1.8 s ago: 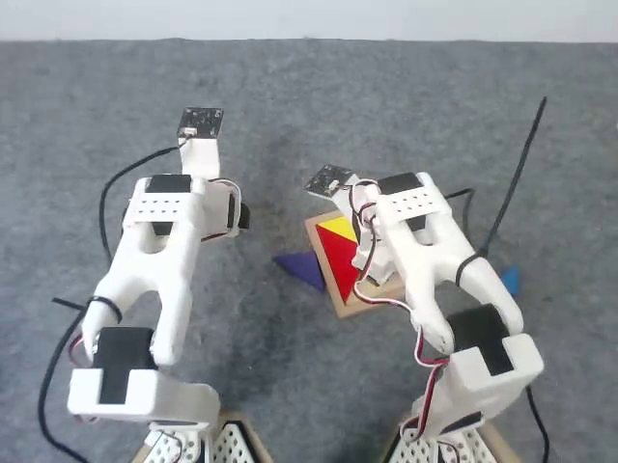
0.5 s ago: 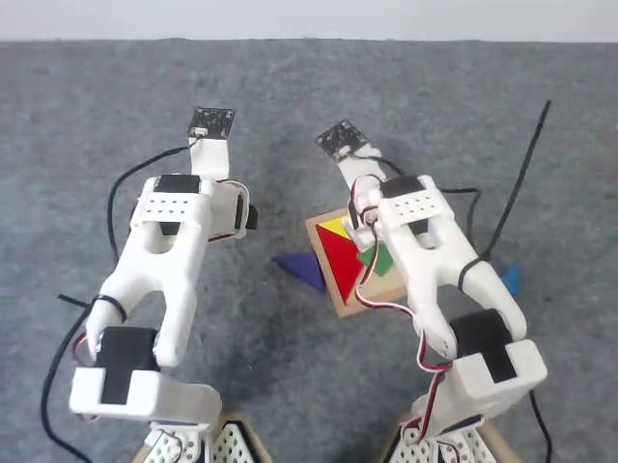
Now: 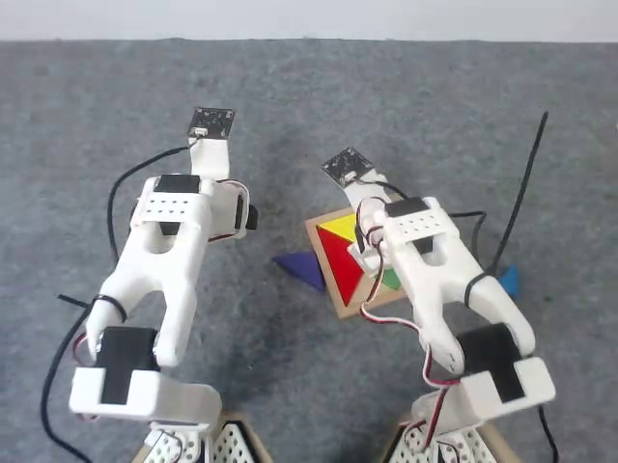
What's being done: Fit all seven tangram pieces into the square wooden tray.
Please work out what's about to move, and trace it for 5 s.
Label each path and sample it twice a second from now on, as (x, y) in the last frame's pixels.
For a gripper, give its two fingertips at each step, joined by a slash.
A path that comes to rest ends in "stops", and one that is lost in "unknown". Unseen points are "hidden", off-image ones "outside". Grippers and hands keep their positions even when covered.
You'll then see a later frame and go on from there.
left gripper: (209, 230)/(222, 231) (209, 230)/(222, 231) (209, 230)/(222, 231) (209, 230)/(222, 231) (209, 230)/(222, 231) (209, 230)/(222, 231) (214, 232)/(228, 234) (221, 235)/(235, 237) (228, 238)/(241, 241) stops
right gripper: (369, 264)/(398, 245) (394, 271)/(415, 261) (408, 274)/(426, 268) (424, 274)/(442, 271) (441, 271)/(460, 270) (466, 284)/(490, 286) (476, 284)/(502, 288) (482, 279)/(510, 286) (489, 274)/(518, 285) (488, 276)/(518, 287) (484, 281)/(517, 291)

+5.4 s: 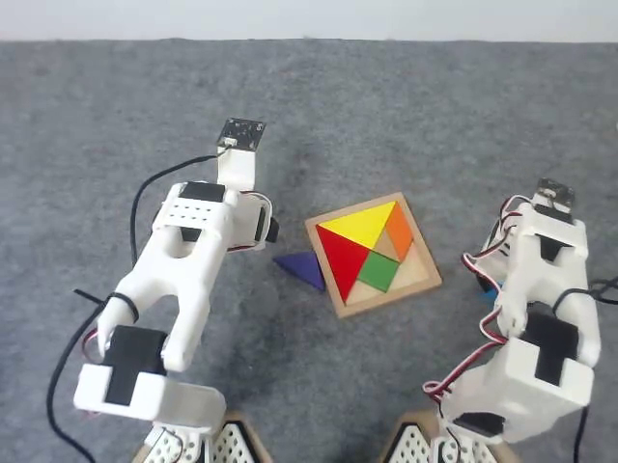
light blue triangle piece: (502, 288) (502, 285) (499, 273) (498, 271) (498, 271) (497, 268) (494, 263) (491, 261) (487, 260) (488, 266) (490, 267)
right gripper: (487, 284)/(519, 293) (483, 286)/(517, 290) (488, 264)/(518, 273) (487, 262)/(517, 271) (486, 266)/(516, 273) (485, 259)/(515, 267) (474, 254)/(505, 261) (471, 250)/(503, 256) (473, 248)/(505, 254) (476, 255)/(505, 263) (481, 257)/(507, 265)

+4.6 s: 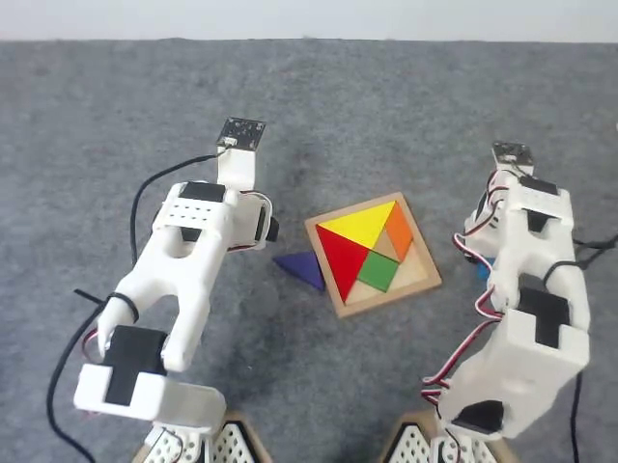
light blue triangle piece: (489, 267) (491, 267) (486, 268) (461, 268) (454, 265) (458, 273) (459, 274) (462, 278) (431, 280) (400, 282) (372, 293)
left gripper: (228, 238)/(241, 241) (228, 238)/(241, 241) (228, 238)/(241, 241) (228, 238)/(241, 241) (211, 234)/(225, 235) (203, 232)/(216, 233) (207, 232)/(220, 233) (207, 232)/(220, 233) (200, 232)/(213, 233) (193, 232)/(206, 232) (169, 225)/(183, 224)
right gripper: (477, 257)/(505, 265) (482, 257)/(507, 265) (477, 257)/(503, 265) (445, 262)/(470, 258) (418, 270)/(442, 258) (445, 272)/(471, 266) (444, 273)/(471, 267) (447, 275)/(473, 268) (416, 278)/(442, 269) (385, 282)/(410, 271) (357, 285)/(383, 283)

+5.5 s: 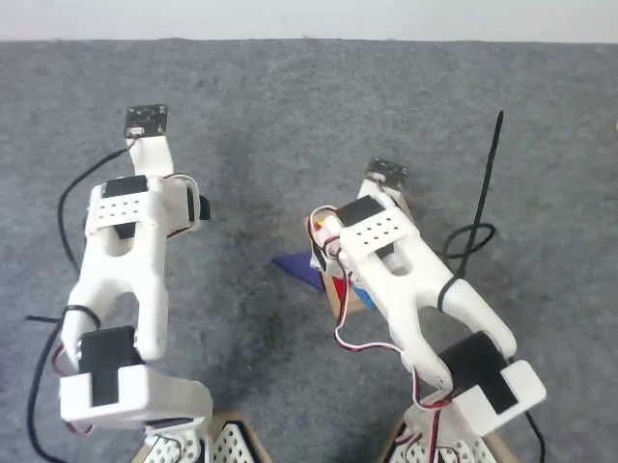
light blue triangle piece: (367, 294) (367, 294) hidden hidden hidden hidden hidden hidden (366, 273) hidden hidden
right gripper: (351, 279)/(377, 287) (342, 258)/(372, 264) (369, 294)/(395, 293) (377, 298)/(399, 296) (371, 300)/(391, 298) (364, 301)/(385, 299) (368, 300)/(388, 299) (373, 298)/(392, 297) (367, 292)/(386, 293) (361, 289)/(380, 291) (349, 292)/(368, 291)

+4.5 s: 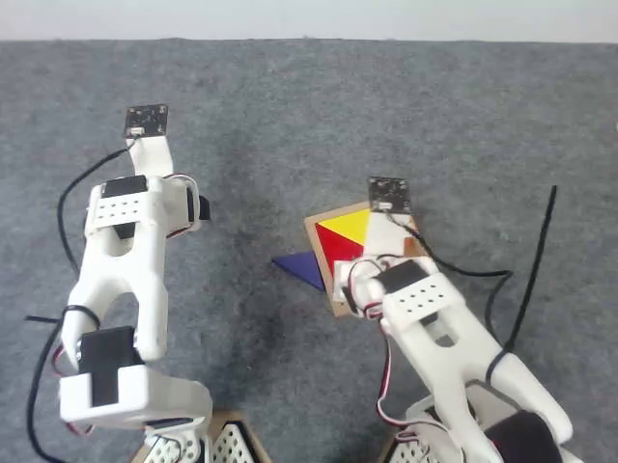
light blue triangle piece: hidden hidden hidden (386, 286) (385, 286) (376, 289) (362, 293) (353, 297) stops
left gripper: (165, 225)/(179, 224) (165, 225)/(179, 224) (165, 225)/(179, 224) (165, 225)/(179, 224) (165, 225)/(179, 224) (165, 225)/(179, 224) (165, 225)/(179, 224) (165, 225)/(179, 224) (219, 248)/(230, 250) (286, 276)/(293, 283) (329, 289)/(334, 298)
right gripper: (361, 289)/(380, 291) (349, 292)/(368, 291) (348, 278)/(367, 278) (387, 258)/(406, 263) (399, 277)/(416, 281) (395, 283)/(412, 287) (383, 288)/(400, 291) (366, 300)/(383, 299) (407, 305)/(422, 306) (461, 308)/(475, 313) (493, 311)/(506, 317)

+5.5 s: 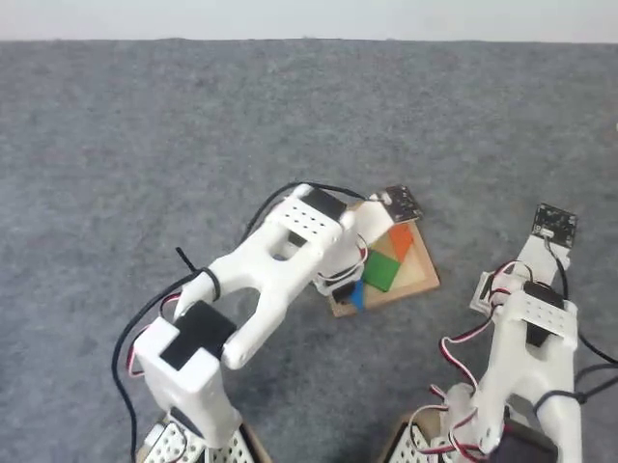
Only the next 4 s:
green square piece: (380, 271) (380, 271) (380, 271) hidden hidden (373, 262) (373, 262) (367, 261) (360, 260)
light blue triangle piece: (355, 294) (361, 289) (366, 288) hidden hidden (353, 281) (353, 281) (345, 278) (335, 274)
square wooden tray: (370, 254) (370, 254) (370, 254) (370, 254) (369, 251) (366, 247) (366, 246) (362, 244) (357, 242)
red triangle piece: hidden (343, 259) (343, 259) (343, 259) hidden hidden (338, 249) (333, 245) (328, 240)
purple triangle piece: hidden (303, 267) (303, 267) (303, 267) (303, 267) (301, 267) (301, 267) (296, 265) (289, 262)
left gripper: (336, 279)/(341, 287) (341, 268)/(347, 277) (348, 253)/(353, 261) (361, 273)/(367, 281) (356, 276)/(362, 285) (349, 269)/(355, 277) (332, 256)/(338, 265) (321, 247)/(327, 255) (311, 238)/(318, 246)

